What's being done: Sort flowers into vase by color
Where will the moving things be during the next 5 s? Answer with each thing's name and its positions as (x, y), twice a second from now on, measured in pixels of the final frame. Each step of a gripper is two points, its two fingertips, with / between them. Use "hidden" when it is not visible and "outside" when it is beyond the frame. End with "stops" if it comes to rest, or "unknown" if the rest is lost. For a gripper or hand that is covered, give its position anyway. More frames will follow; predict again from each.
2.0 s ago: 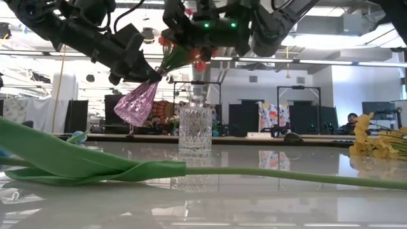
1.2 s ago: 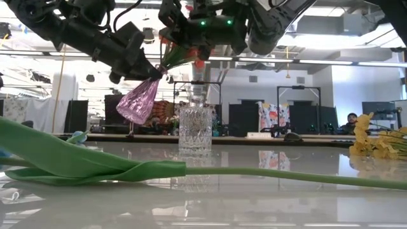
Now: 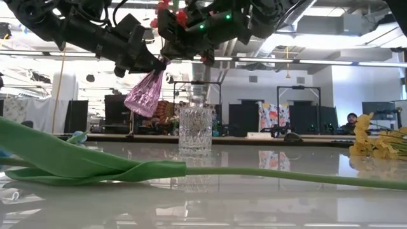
pink glass vase: (146, 92) (148, 87) (148, 88) (148, 88) (150, 86) (150, 84) (148, 84) (133, 99) (131, 111) (135, 121) (141, 123)
red flower bunch: (179, 35) (178, 29) (179, 29) (178, 28) (178, 26) (178, 25) (170, 23) (153, 34) (154, 43) (160, 52) (139, 48)
orange tulip: hidden hidden (179, 33) (177, 34) (176, 35) hidden (172, 27) (156, 37) (156, 47) (164, 57) (142, 51)
robot's left gripper: (163, 68)/(166, 66) (164, 64)/(166, 62) (164, 65)/(166, 63) (164, 66)/(166, 64) (165, 63)/(167, 61) (165, 62)/(167, 59) (164, 60)/(166, 57) (143, 78)/(145, 76) (142, 92)/(144, 91) (150, 100)/(151, 100) (148, 101)/(151, 101)
robot's right gripper: (160, 56)/(162, 57) (164, 42)/(173, 47) (173, 17)/(181, 23) (177, 22)/(178, 22) (166, 42)/(166, 43) (162, 39)/(169, 45) (193, 17)/(198, 33) (193, 29)/(199, 46) (180, 27)/(187, 45) (179, 24)/(187, 44) (181, 27)/(189, 46)

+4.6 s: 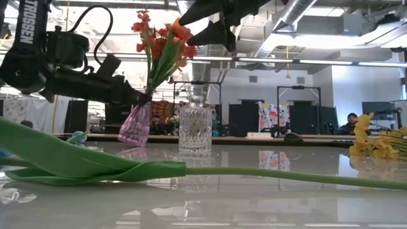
red flower bunch: (162, 54) (140, 48) (145, 47) stops
orange tulip: (165, 59) (143, 51) stops
yellow flower bunch: (380, 141) (380, 141) (380, 141) (380, 141) (380, 141) (380, 141) (374, 142) (329, 110) (249, 41) (210, 13) (196, 24)
robot's left gripper: (150, 100)/(152, 99) (148, 101)/(152, 100) (142, 108)/(146, 106) (136, 107)/(138, 104) (122, 87)/(119, 78) (114, 92)/(110, 81) (111, 89)/(108, 74) (105, 87)/(102, 69) (98, 85)/(93, 66) (113, 97)/(114, 87) (114, 98)/(116, 89)
robot's right gripper: (180, 25)/(188, 45) (181, 27)/(189, 46) (182, 27)/(189, 46) (199, 32)/(205, 51) (330, 57)/(337, 72) outside outside (398, 150)/(400, 151) (239, 20)/(239, 21) (199, 17)/(200, 18) (194, 39)/(195, 39)

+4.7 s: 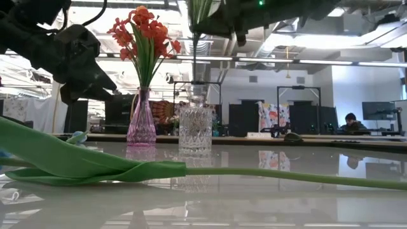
yellow flower bunch: (198, 16) (194, 29) (194, 38) (194, 47) (194, 56) stops
blue tulip with broad leaves: (121, 165) (121, 165) (121, 165) (121, 165) (121, 165) (121, 165) (121, 165) (127, 163) (132, 162) stops
robot's left gripper: (114, 98)/(115, 88) (114, 98)/(116, 89) (111, 101)/(112, 92) (99, 103)/(95, 90) (81, 62)/(59, 47) (32, 119)/outside (15, 151)/outside outside (34, 32)/(31, 31) outside outside
robot's right gripper: (195, 29)/(195, 29) (192, 46)/(193, 46) (196, 61)/(199, 63) (222, 64)/(223, 71) (270, 9)/(253, 31) outside/(301, 6) outside outside outside outside outside

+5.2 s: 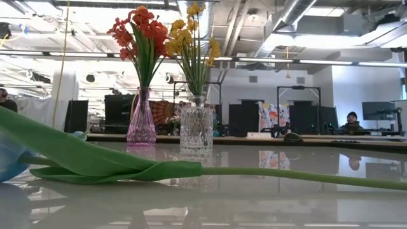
yellow flower bunch: (194, 56) (194, 56) (194, 56) (194, 56) (196, 56) (200, 57) (207, 57) (213, 57) (217, 55) (218, 53) (218, 52)
yellow flower bunch: hidden (240, 10) (230, 13) (221, 17) (222, 21) (218, 28) (215, 33) (217, 32) (221, 34) (231, 34) (241, 34)
clear glass vase: (196, 127) (196, 127) (196, 127) (197, 127) (199, 127) (200, 127) (204, 127) stops
robot's left gripper: outside outside (161, 50)/(161, 43) (184, 94)/(189, 89) (187, 107)/(193, 104) (190, 106)/(195, 102) (189, 107)/(195, 103) (187, 111)/(191, 108) (177, 123)/(178, 117) (121, 104)/(113, 95) (91, 64)/(76, 50)
robot's right gripper: outside outside outside (215, 19)/(216, 20) (216, 31)/(216, 32) (207, 46)/(208, 46) (206, 66)/(207, 67) (204, 56)/(210, 64) (236, 69)/(239, 83) (302, 12)/(289, 47) outside

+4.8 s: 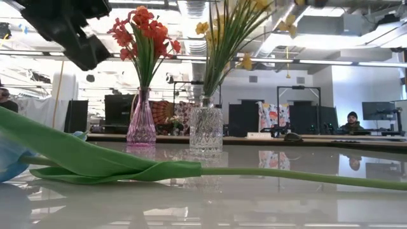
yellow flower bunch: (218, 52) (218, 52) (218, 52) (214, 53) (211, 54) (207, 55) stops
yellow flower bunch: (238, 34) (244, 34) (244, 34) (243, 38) (242, 42) (241, 46) stops
flower stem with bluish-green leaves: (76, 139) (76, 139) (76, 139) (76, 139) (76, 139) (76, 139) (76, 139) (76, 139) (98, 141) (93, 98) hidden
robot's left gripper: (94, 68)/(80, 53) (78, 79)/(64, 67) (88, 83)/(76, 75) (88, 83)/(77, 75) (88, 83)/(78, 75) (80, 88)/(71, 80) (50, 117)/(63, 114) (47, 150)/(64, 148) (51, 152)/(53, 152) (66, 104)/(66, 104) (84, 36)/(84, 36)
robot's right gripper: outside/(320, 14) outside outside outside (238, 17)/(238, 19) outside outside outside outside outside outside

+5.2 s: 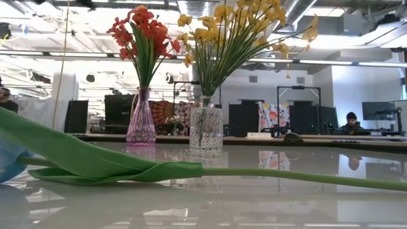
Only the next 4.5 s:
robot's left gripper: (96, 11)/(96, 11) outside outside outside outside outside (156, 7)/outside (169, 65)/(168, 56) (168, 70)/(168, 61) (168, 72)/(168, 63)
robot's right gripper: outside outside outside outside outside outside outside outside (201, 8)/(201, 8) (201, 19)/(202, 19)

